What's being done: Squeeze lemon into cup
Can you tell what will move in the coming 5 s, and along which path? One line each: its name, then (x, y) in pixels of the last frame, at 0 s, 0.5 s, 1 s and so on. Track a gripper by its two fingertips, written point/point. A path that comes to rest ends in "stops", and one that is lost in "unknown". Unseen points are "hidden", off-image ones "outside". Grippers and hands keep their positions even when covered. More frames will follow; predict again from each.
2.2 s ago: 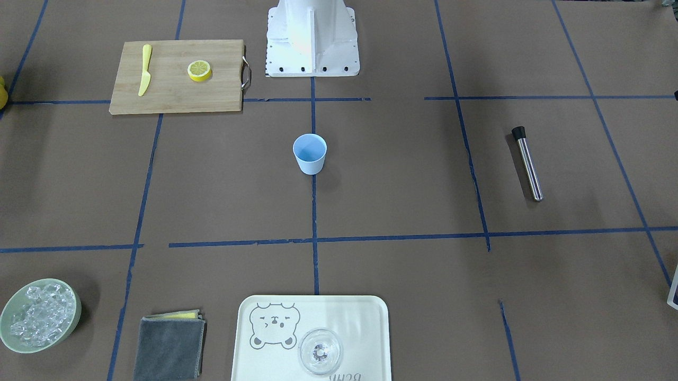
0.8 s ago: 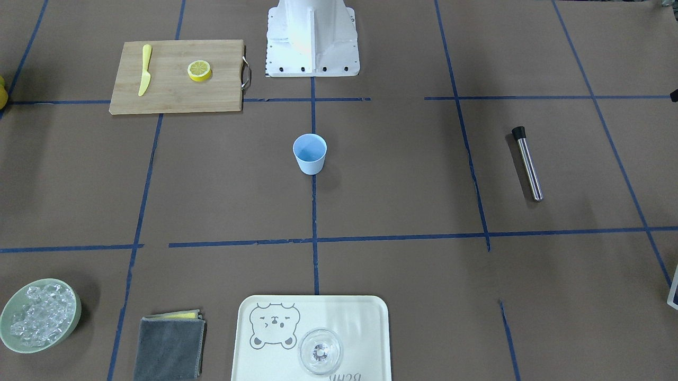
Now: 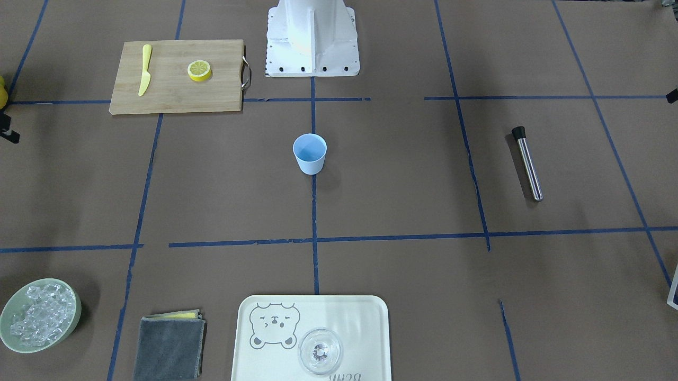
lemon slice: (199, 72) (199, 72) (199, 72) (199, 72) (199, 72) (199, 72) (199, 72) (199, 72) (204, 72) (210, 73) (216, 73)
robot's right gripper: (11, 139)/outside (124, 118)/(88, 123) (173, 77)/(138, 83) (207, 60)/(175, 65) (211, 68)/(180, 70) (216, 72)/(184, 73) (215, 74)/(186, 74) (214, 73)/(187, 72) (213, 72)/(188, 72) (211, 72)/(191, 72) (208, 70)/(193, 70)

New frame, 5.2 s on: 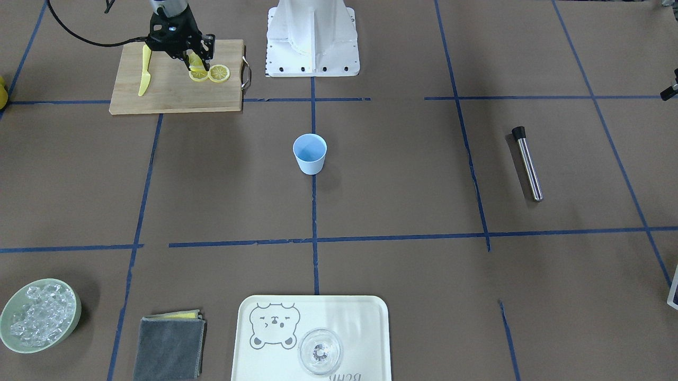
lemon slice: (197, 65) (203, 66) (237, 84) (272, 102) (296, 122) (307, 135) (306, 139) (305, 140) (307, 147) (310, 156) (310, 156)
robot's left gripper: outside/(661, 100) outside/(661, 100) outside/(661, 100) outside/(661, 100) outside/(660, 100) outside/(660, 100) outside/(660, 99) outside/(660, 99) outside/(660, 98) outside/(659, 99) (663, 130)/(631, 113)
robot's right gripper: (206, 69)/(191, 69) (211, 69)/(195, 69) (239, 78)/(223, 78) (284, 110)/(267, 108) (314, 135)/(296, 133) (318, 143)/(299, 140) (317, 147)/(298, 144) (318, 148)/(296, 145) (319, 149)/(294, 145) (323, 144)/(291, 139) (282, 134)/(246, 129)

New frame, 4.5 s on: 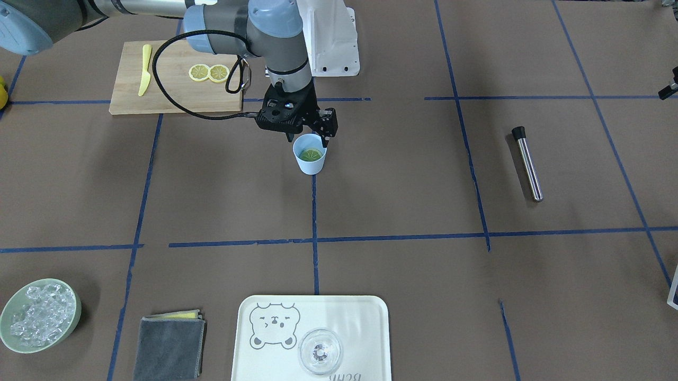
steel muddler with black tip: (528, 163) (528, 163) (528, 163) (528, 163) (528, 163) (529, 164) (525, 159) (515, 147) (504, 135) (457, 112) (395, 101)
robot's left gripper: outside/(659, 99) (667, 128)/(634, 111) (617, 151)/(585, 141) (578, 177)/(547, 174) (549, 185)/(520, 183) (542, 184)/(521, 182) (535, 183)/(525, 183) (531, 178)/(521, 177) (516, 157)/(505, 155) (474, 132)/(461, 126) (408, 115)/(395, 107)
robot's right gripper: (323, 145)/(292, 140) (285, 134)/(250, 129) (222, 139)/(184, 138) (183, 143)/(143, 144) (178, 142)/(140, 144) (180, 142)/(142, 144) (179, 141)/(141, 143) (177, 139)/(139, 141) (175, 139)/(137, 141) (170, 140)/(132, 142) (161, 144)/(123, 144)

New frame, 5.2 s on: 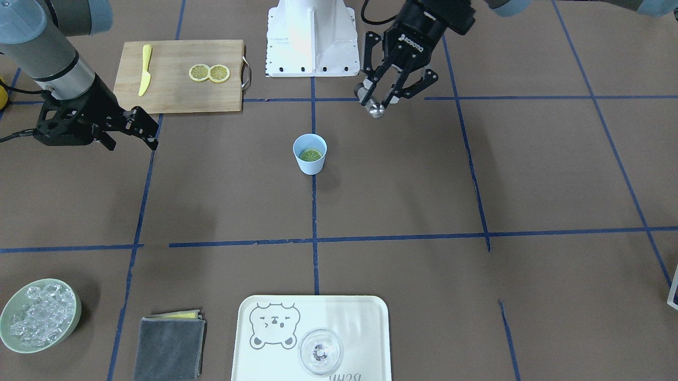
steel muddler with black tip: (370, 101) (344, 115) (318, 130) (314, 143) (313, 148) (310, 148) (303, 134) (296, 120) (323, 126) (373, 137) (429, 145)
robot's left gripper: (379, 115)/(366, 107) (336, 122)/(323, 115) (317, 136)/(304, 129) (318, 148)/(306, 142) (317, 155)/(305, 149) (314, 153)/(302, 148) (307, 146)/(295, 140) (296, 122)/(283, 114) (316, 131)/(305, 123) (391, 151)/(382, 143) (475, 162)/(464, 158)
robot's right gripper: (155, 147)/(116, 147) (139, 149)/(99, 149) (124, 146)/(86, 146) (123, 146)/(85, 145) (124, 146)/(85, 146) (124, 146)/(85, 146) (124, 146)/(85, 146) (124, 145)/(85, 145) (122, 145)/(84, 144) (120, 145)/(82, 144) (115, 144)/(77, 143)

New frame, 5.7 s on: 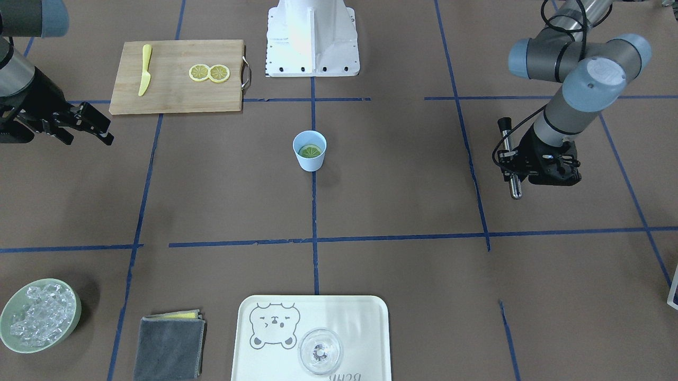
robot's left gripper: (515, 179)/(504, 179) (521, 176)/(510, 176) (522, 175)/(512, 175) (523, 176)/(513, 176) (523, 175)/(513, 175) (523, 176)/(513, 176) (525, 176)/(511, 176) (531, 173)/(505, 172) (607, 169)/(566, 163) outside/(659, 143) outside
robot's right gripper: (110, 142)/(72, 141) (111, 140)/(73, 140) (111, 139)/(74, 139) (111, 139)/(74, 139) (112, 139)/(74, 139) (112, 139)/(74, 139) (112, 139)/(74, 139) (105, 139)/(67, 139) (35, 158)/outside outside outside

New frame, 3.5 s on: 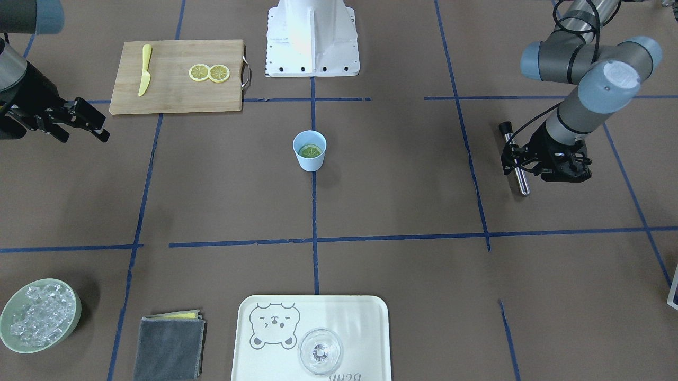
robot's left gripper: (531, 173)/(505, 172) (605, 169)/(564, 163) outside/(657, 143) outside outside outside outside outside outside stops
robot's right gripper: (105, 139)/(68, 139) (37, 157)/outside outside outside outside outside outside outside stops

